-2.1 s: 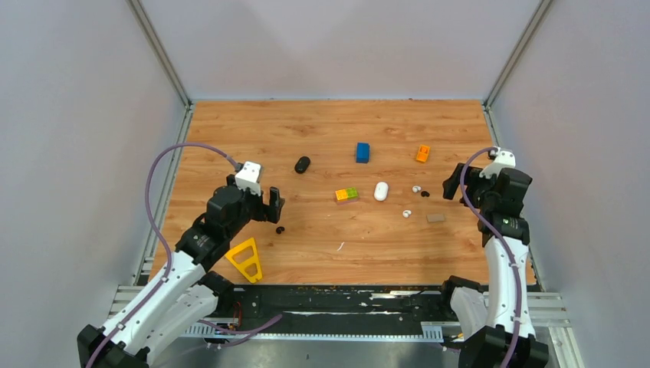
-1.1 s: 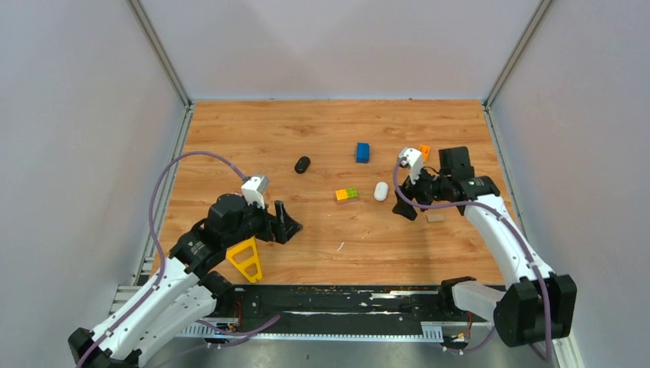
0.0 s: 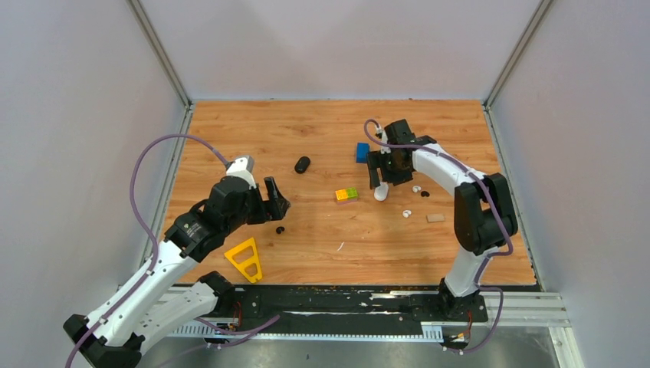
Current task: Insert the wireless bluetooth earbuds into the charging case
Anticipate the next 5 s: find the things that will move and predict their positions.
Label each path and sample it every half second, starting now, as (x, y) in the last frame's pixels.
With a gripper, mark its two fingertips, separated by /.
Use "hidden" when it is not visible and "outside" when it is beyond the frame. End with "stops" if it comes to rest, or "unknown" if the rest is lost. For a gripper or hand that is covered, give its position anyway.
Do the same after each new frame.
white charging case: (381, 191) (382, 191) (383, 191) (383, 191) (386, 190) (386, 190) (384, 190) (380, 197) (376, 203) stops
robot's left gripper: (263, 206)/(288, 203) (265, 205)/(290, 202) (265, 204)/(289, 201) (265, 205)/(288, 202) (266, 209)/(289, 206) (269, 210)/(291, 208) (280, 213)/(299, 213) (325, 204)/(338, 207) (354, 205)/(365, 208) (369, 203)/(378, 206) (375, 208)/(380, 209)
robot's right gripper: (372, 187)/(392, 184) (372, 190)/(390, 187) (374, 194)/(392, 189) (378, 196)/(395, 190) (379, 193)/(391, 190) (382, 197)/(395, 191) (384, 199)/(392, 194) (377, 198)/(382, 187) (377, 214)/(381, 203) stops

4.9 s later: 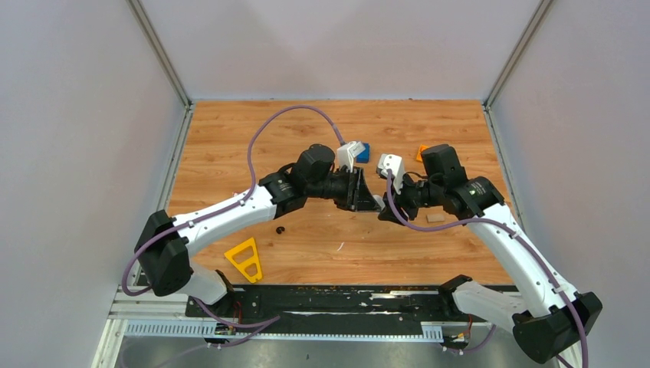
white charging case: (378, 203) (372, 214) (349, 224) (352, 221) (355, 221) (358, 224) (358, 227) (358, 228) (357, 229) (357, 230) (360, 240)
robot's left gripper: (375, 208)/(379, 209) (366, 216)/(370, 219) (344, 225)/(346, 230) (349, 221)/(350, 227) (353, 221)/(354, 227) (350, 218)/(354, 233) (351, 224)/(355, 240) (355, 229)/(358, 240) (358, 232)/(359, 238) (358, 232)/(359, 239) (358, 243)/(359, 250)
robot's right gripper: (379, 216)/(383, 204) (377, 222)/(382, 201) (370, 226)/(370, 211) (362, 231)/(360, 223) (362, 231)/(361, 226) (366, 234)/(365, 227) (368, 235)/(367, 228) (367, 236)/(367, 229) (367, 237)/(367, 230) (362, 238)/(361, 228) (360, 231)/(360, 223)

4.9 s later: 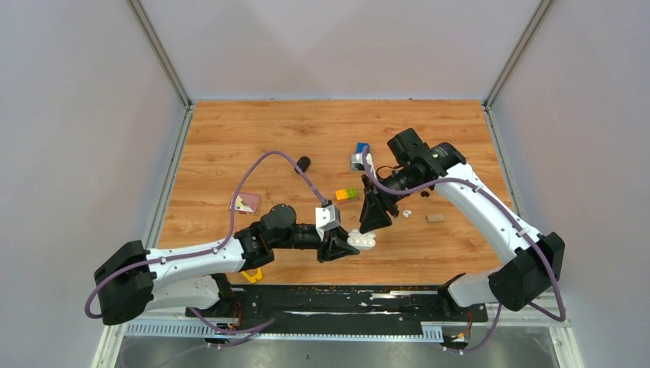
white charging case: (361, 240) (356, 237) (334, 236) (328, 236) (323, 235) (323, 235) (323, 235) (323, 235) (324, 235) (325, 236) (329, 235)
robot's left gripper: (358, 243)/(359, 250) (354, 242)/(355, 249) (333, 239)/(335, 246) (328, 241)/(329, 248) stops
robot's right gripper: (360, 231)/(360, 223) (386, 192)/(385, 182) (402, 207)/(401, 197) (408, 207)/(406, 198) (403, 206)/(401, 200) (405, 209)/(403, 203) (408, 219)/(406, 212) (410, 219)/(408, 215) (413, 218)/(413, 215) (412, 218)/(412, 217) (416, 214)/(416, 213)

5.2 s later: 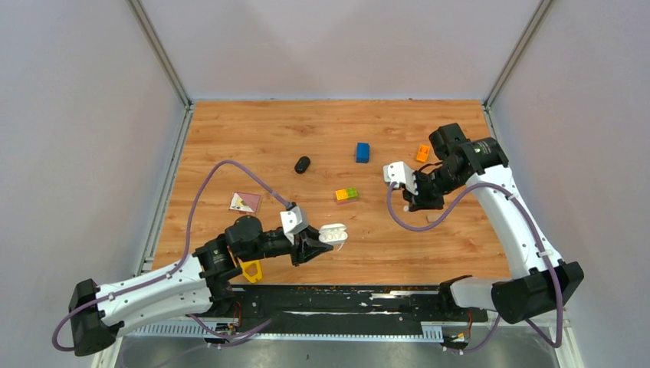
white charging case: (332, 234) (347, 235) (354, 233) stops
white earbud: (406, 207) hidden (368, 231) hidden hidden hidden hidden hidden hidden hidden (360, 235)
robot's left gripper: (331, 239)/(333, 246) (343, 243)/(345, 249) (351, 236)/(353, 243) (353, 233)/(354, 240) (353, 235)/(354, 242) stops
robot's right gripper: (410, 210)/(410, 209) (391, 210)/(391, 209) (368, 234)/(367, 233) (365, 232)/(365, 231) (365, 233)/(365, 232) (365, 233)/(365, 232) (365, 233)/(365, 232) (365, 234)/(364, 233) (364, 234)/(364, 232) (371, 232)/(370, 228) (379, 221)/(379, 219)

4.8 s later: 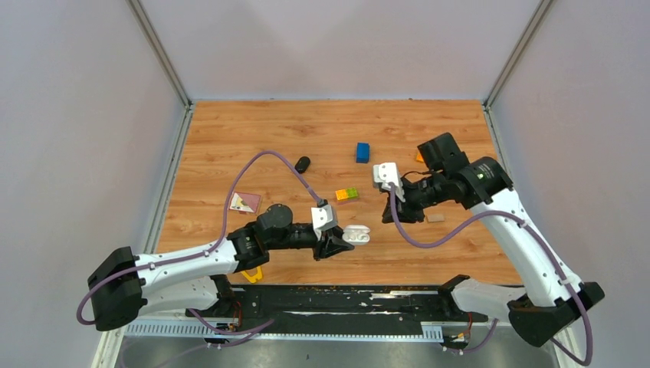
white charging case: (355, 235) (351, 230) (335, 232) (329, 234) stops
white earbud: (362, 237) (359, 233) (341, 234) (336, 236) stops
white earbud: hidden hidden (416, 189) (416, 189) (416, 189) (416, 189) hidden hidden (407, 203) stops
robot's left gripper: (353, 239)/(354, 246) (350, 235)/(351, 242) (333, 236)/(335, 243) (328, 239)/(330, 246) stops
robot's right gripper: (382, 221)/(382, 218) (388, 193)/(388, 191) (403, 179)/(406, 177) (411, 185)/(418, 181) (412, 188)/(418, 184) (412, 189)/(417, 186) (386, 225)/(387, 222) (394, 208)/(395, 204) (412, 194)/(414, 191) (415, 206)/(418, 201) (413, 209)/(416, 204)

